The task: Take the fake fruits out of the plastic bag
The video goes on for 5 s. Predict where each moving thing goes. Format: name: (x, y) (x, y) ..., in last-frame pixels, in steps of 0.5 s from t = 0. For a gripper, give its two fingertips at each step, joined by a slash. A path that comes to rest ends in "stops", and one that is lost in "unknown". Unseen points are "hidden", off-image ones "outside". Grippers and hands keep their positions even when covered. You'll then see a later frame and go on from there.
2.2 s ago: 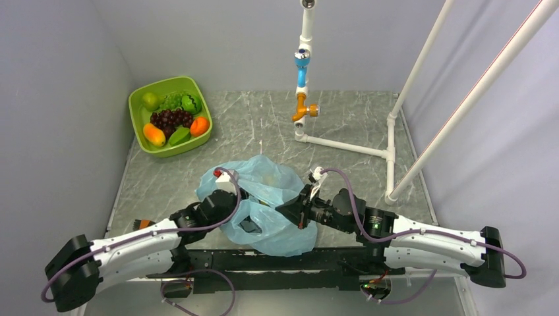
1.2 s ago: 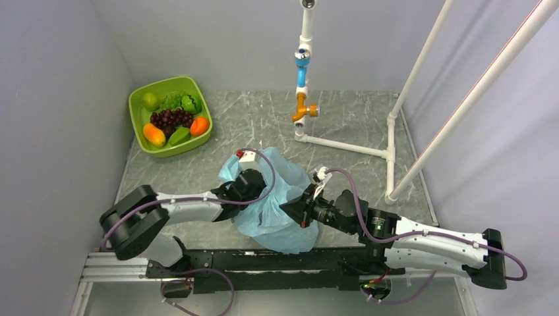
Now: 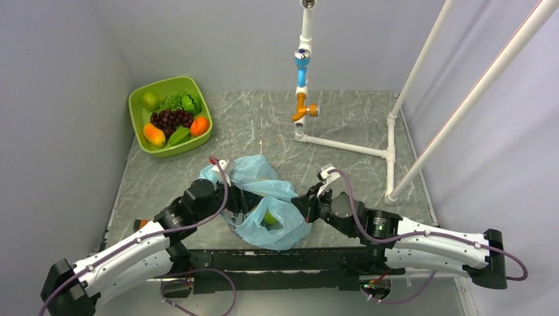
robot's left gripper: (253, 194)/(262, 197) (245, 210)/(256, 211) (240, 209)/(258, 212) (242, 208)/(259, 213) (248, 206)/(263, 211) (248, 212)/(268, 221) (244, 215)/(257, 220) (248, 206)/(252, 208) (243, 213)/(255, 216) (240, 212)/(257, 215) (231, 191)/(248, 191)
robot's right gripper: (292, 198)/(293, 198) (293, 202)/(293, 201) (294, 200)/(295, 200) (292, 201)/(292, 201) (293, 202)/(293, 201) (293, 202)/(293, 202) (292, 203)/(292, 203) (291, 208)/(291, 208) (278, 201)/(299, 185) (247, 239)/(253, 218) (273, 268)/(273, 266)

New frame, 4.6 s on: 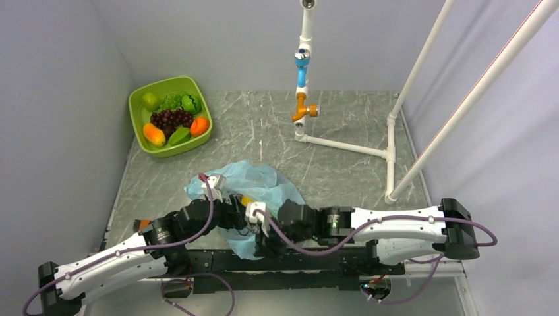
light blue plastic bag: (250, 204) (259, 206) (260, 194) (255, 190) (251, 192) (253, 197) (253, 196) (261, 195) stops
round bumpy green fruit: hidden hidden hidden (271, 191) hidden hidden hidden hidden (279, 182) hidden (271, 200)
yellow mango: (247, 202) (249, 199) (248, 188) (249, 184) (248, 185) (249, 190) (252, 190) hidden hidden hidden (251, 186)
robot's left gripper: (238, 208)/(255, 211) (230, 185)/(247, 186) (223, 165)/(240, 163) (224, 175)/(242, 175) (228, 186)/(241, 187) (245, 207)/(255, 209) (255, 202)/(268, 206) (264, 184)/(284, 191) (266, 186)/(282, 192) (268, 187)/(281, 192) (264, 202)/(275, 207)
robot's right gripper: (255, 254)/(255, 248) (273, 263)/(273, 261) (267, 251)/(282, 234) (264, 227)/(280, 203) (249, 233)/(254, 225) (247, 230)/(261, 214) (276, 220)/(286, 214) (287, 221)/(297, 216) (289, 220)/(300, 215) (291, 217)/(303, 213) (295, 203)/(308, 199)

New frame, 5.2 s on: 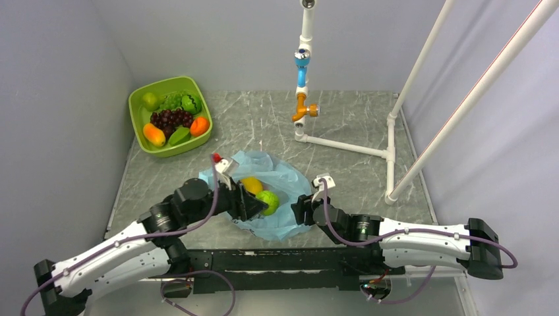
round bumpy green fruit: (266, 203) (225, 137) (168, 112) (165, 124) (182, 129) (190, 132) stops
robot's left gripper: (258, 197)/(267, 204) (215, 134)/(230, 139) (150, 113)/(165, 107) (157, 127)/(163, 117) (162, 124)/(167, 109) (184, 110)/(198, 104) (224, 121)/(245, 137) (251, 184)/(262, 199) (245, 198)/(265, 203) (243, 191)/(260, 191) (239, 185)/(263, 184)
robot's right gripper: (292, 204)/(305, 199) (286, 204)/(299, 199) (287, 203)/(300, 197) (287, 203)/(300, 197) (284, 203)/(298, 197) (281, 203)/(295, 197) stops

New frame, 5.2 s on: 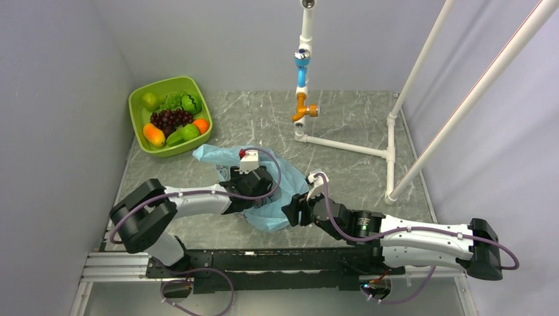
yellow mango: hidden (258, 183) (254, 185) (245, 181) (189, 127) (168, 109) (170, 104) (172, 100) stops
robot's left gripper: (243, 182)/(261, 182) (251, 181)/(264, 182) (255, 202)/(265, 206) (236, 181)/(246, 189) (179, 116)/(195, 115) (160, 132)/(167, 124) (157, 108)/(161, 93) (163, 126)/(171, 110) (185, 168)/(200, 159) (200, 180)/(215, 180) (236, 189)/(248, 202)

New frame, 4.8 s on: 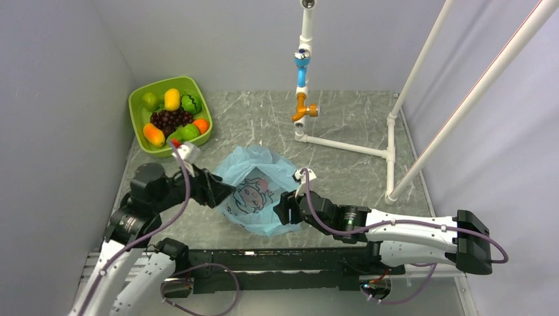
light blue plastic bag: (259, 189) (266, 190) (260, 190) (261, 189) (259, 188) (258, 186) (260, 184) (272, 182) stops
robot's left gripper: (222, 178)/(235, 187) (254, 195)/(268, 211) (263, 163)/(277, 185) (262, 202)/(276, 213) (252, 185)/(272, 191) (256, 173)/(276, 177) (250, 173)/(267, 175) (257, 169)/(277, 172) (244, 176)/(264, 179) (254, 177)/(274, 181) (264, 176)/(281, 180)
robot's right gripper: (274, 207)/(288, 201) (273, 207)/(287, 200) (276, 204)/(290, 198) (283, 204)/(296, 199) (286, 196)/(309, 189) (280, 190)/(302, 181) (285, 185)/(285, 185) (286, 192)/(288, 191) (280, 174)/(302, 165) (310, 150)/(324, 152) (301, 160)/(311, 163)

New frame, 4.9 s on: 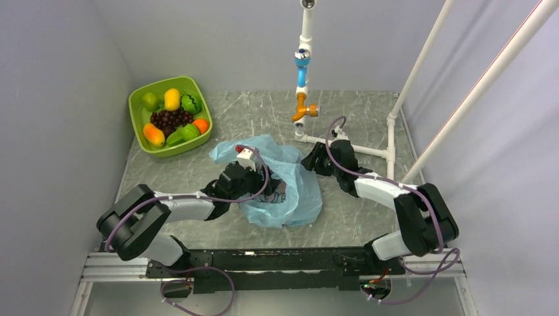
dark red apple: hidden (283, 177) (279, 179) (271, 184) (261, 190) (241, 198) (208, 166) (181, 135) (174, 138) (166, 140) (160, 142)
robot's left gripper: (263, 176)/(280, 180) (274, 167)/(291, 171) (279, 169)/(293, 173) (269, 175)/(281, 178) (260, 177)/(272, 181) (243, 192)/(255, 197) (201, 142)/(218, 150) (167, 127)/(185, 122) (147, 133)/(154, 121) (140, 132)/(153, 116) (170, 114)/(192, 109)
robot's right gripper: (302, 161)/(312, 164) (291, 161)/(300, 163) (288, 165)/(294, 168) (297, 161)/(313, 164) (298, 176)/(317, 173) (288, 188)/(306, 181) (287, 183)/(305, 176) (290, 183)/(309, 176) (289, 185)/(308, 178) (287, 186)/(306, 179) (306, 174)/(329, 168)

